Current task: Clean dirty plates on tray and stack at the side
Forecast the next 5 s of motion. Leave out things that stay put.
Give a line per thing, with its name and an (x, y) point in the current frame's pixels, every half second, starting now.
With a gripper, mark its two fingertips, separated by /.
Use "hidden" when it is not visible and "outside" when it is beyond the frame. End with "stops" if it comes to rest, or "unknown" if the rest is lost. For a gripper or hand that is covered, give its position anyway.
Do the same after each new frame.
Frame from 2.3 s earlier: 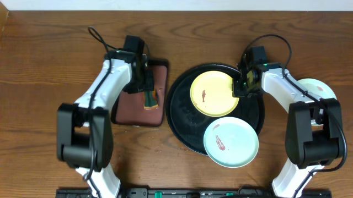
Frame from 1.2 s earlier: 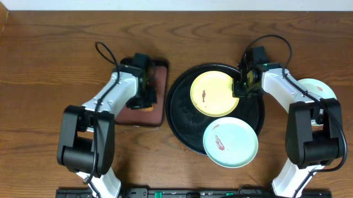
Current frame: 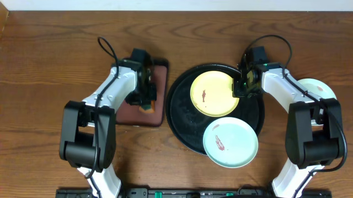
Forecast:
green and orange sponge: (147, 103) (173, 101) (200, 100) (204, 97) (207, 92) (218, 89) (204, 91) (193, 94) (203, 101) (201, 100) (196, 90)
yellow plate: (215, 93) (214, 94) (213, 95) (213, 95) (213, 95) (213, 95) (211, 96) (208, 98) (207, 98) (207, 97) (208, 94)
robot's left gripper: (148, 104)/(149, 104) (179, 73)/(180, 73) (209, 93)/(210, 92) (199, 99)/(200, 99) (204, 88)/(205, 88) (225, 93)/(226, 93) (201, 90)/(202, 89) (188, 95)/(189, 95) (205, 99)/(206, 99) (200, 112)/(201, 112) (190, 87)/(191, 87)
robot's right gripper: (238, 94)/(238, 94) (234, 91)/(234, 91) (235, 95)/(235, 95) (235, 95)/(235, 95) (236, 96)/(236, 96) (236, 96)/(236, 96) (236, 96)/(236, 96) (230, 97)/(230, 97) stops

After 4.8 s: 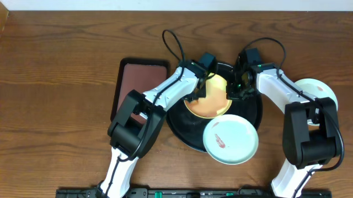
green and orange sponge: (194, 93) (199, 85) (191, 80) (162, 79) (144, 91) (140, 97) stops
yellow plate: (207, 96) (209, 92) (209, 90) (209, 91) (209, 93) (205, 84) (173, 66) (148, 70) (147, 66) (145, 62) (147, 65)
mint plate with red smear: (231, 139) (225, 137) stops
robot's left gripper: (190, 97)/(191, 97) (194, 79)/(195, 80) (193, 65)/(195, 65) (166, 59)/(167, 59) (136, 92)/(142, 91) (115, 84)/(137, 78) (98, 90)/(123, 82) stops
robot's right gripper: (231, 97)/(231, 97) (233, 97)/(233, 97) (233, 96)/(233, 96) (233, 96)/(233, 96) (233, 95)/(233, 95) (234, 89)/(234, 89) (198, 52)/(198, 52) (167, 52)/(167, 52) (158, 51)/(158, 51) (161, 49)/(161, 49) (161, 49)/(161, 49)

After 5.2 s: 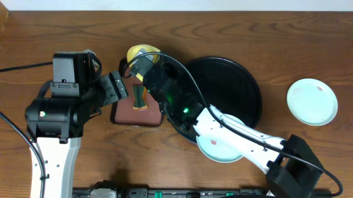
yellow plate: (147, 66) (150, 63) (148, 60) (147, 53) (152, 62) (204, 56) (270, 57) (307, 100) (313, 104) stops
robot's right gripper: (162, 52)/(162, 52) (166, 51)/(166, 51) (160, 44)/(160, 44) (155, 39)/(155, 39) (156, 39)/(156, 39) (204, 55)/(204, 55) (320, 73)/(320, 73) (336, 124)/(336, 124) (315, 87)/(322, 97) (246, 123)/(259, 124) (246, 110)/(246, 110)

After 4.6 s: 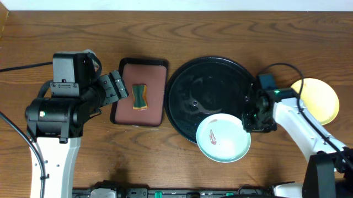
mint plate with red smear: (223, 138) (226, 136) (226, 136) (221, 123) (214, 106) (215, 107) (217, 109) (218, 105) stops
robot's left gripper: (96, 91)/(124, 82) (96, 91)/(124, 82) (96, 91)/(124, 82) (96, 91)/(124, 82) (96, 91)/(124, 82) (96, 91)/(124, 82) (96, 91)/(124, 82) (96, 91)/(124, 81) (101, 91)/(128, 82) (115, 95)/(136, 88) (137, 109)/(143, 108)
robot's right gripper: (246, 128)/(255, 129) (244, 104)/(244, 104) (238, 124)/(251, 123) (240, 114)/(240, 114) (231, 101)/(247, 97) (240, 99)/(252, 103) (241, 114)/(241, 114) (241, 100)/(244, 100) (238, 100)/(245, 101) (239, 104)/(239, 104) (239, 104)/(239, 104)

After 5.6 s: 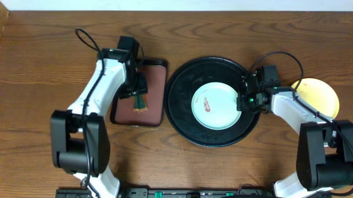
green and orange sponge: (140, 99) (140, 99) (141, 99) (142, 101) (143, 105) (143, 105) (146, 103) (146, 104) (159, 100) (192, 89) (214, 100)
robot's left gripper: (132, 99)/(144, 96) (133, 100)/(145, 97) (137, 95)/(144, 94) (141, 107)/(149, 106) (140, 109)/(151, 108) (140, 99)/(149, 98) (140, 93)/(152, 92) (140, 103)/(149, 100) (144, 106)/(145, 106) (187, 80)/(188, 80) (218, 100)/(219, 100)

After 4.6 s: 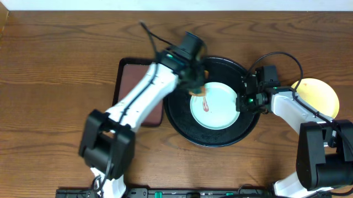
green and orange sponge: (199, 86) (218, 104) (199, 103) (210, 98) (221, 106) (208, 112) (210, 111) (213, 111) (210, 118) (199, 107) (164, 88)
robot's left gripper: (198, 83)/(199, 83) (220, 103)/(221, 103) (196, 101)/(197, 102) (213, 95)/(214, 95) (225, 107)/(226, 107) (200, 111)/(201, 111) (190, 104)/(191, 104) (213, 97)/(214, 97) (210, 119)/(210, 119) (193, 106)/(194, 106) (166, 78)/(167, 77)

